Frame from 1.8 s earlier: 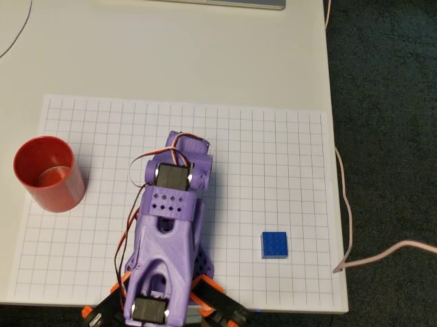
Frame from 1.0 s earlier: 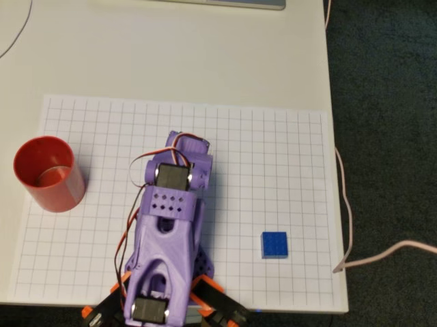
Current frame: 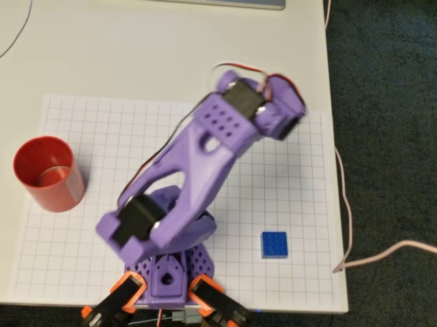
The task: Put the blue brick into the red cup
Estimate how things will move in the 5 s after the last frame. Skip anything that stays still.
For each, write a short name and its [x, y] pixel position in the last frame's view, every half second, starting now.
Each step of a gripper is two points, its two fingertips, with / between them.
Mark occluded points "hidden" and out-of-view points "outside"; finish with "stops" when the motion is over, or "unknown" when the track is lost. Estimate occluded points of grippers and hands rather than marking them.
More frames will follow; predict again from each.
blue brick: [274, 245] [274, 245] [274, 245] [274, 245] [274, 245] [274, 245] [284, 238] [308, 221] [331, 204] hidden hidden
gripper: [282, 118]/[282, 118] [315, 192]/[315, 192] [300, 245]/[300, 245] [274, 237]/[274, 237] [266, 232]/[310, 251] [260, 235]/[323, 265] [249, 236]/[297, 260] [249, 238]/[265, 246] [297, 228]/[316, 233] [329, 140]/[348, 130] [153, 55]/[158, 33]

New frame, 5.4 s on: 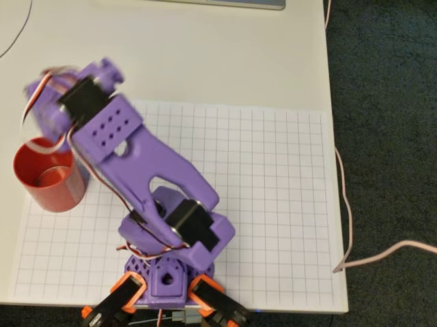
gripper: [49, 132]/[39, 109] [46, 168]/[33, 148] [41, 171]/[28, 152] [43, 167]/[32, 146] [46, 160]/[15, 80] [47, 162]/[46, 160] [66, 95]/[66, 95] [186, 51]/[186, 51] [182, 88]/[182, 88] [176, 151]/[176, 150] [176, 151]/[177, 148]

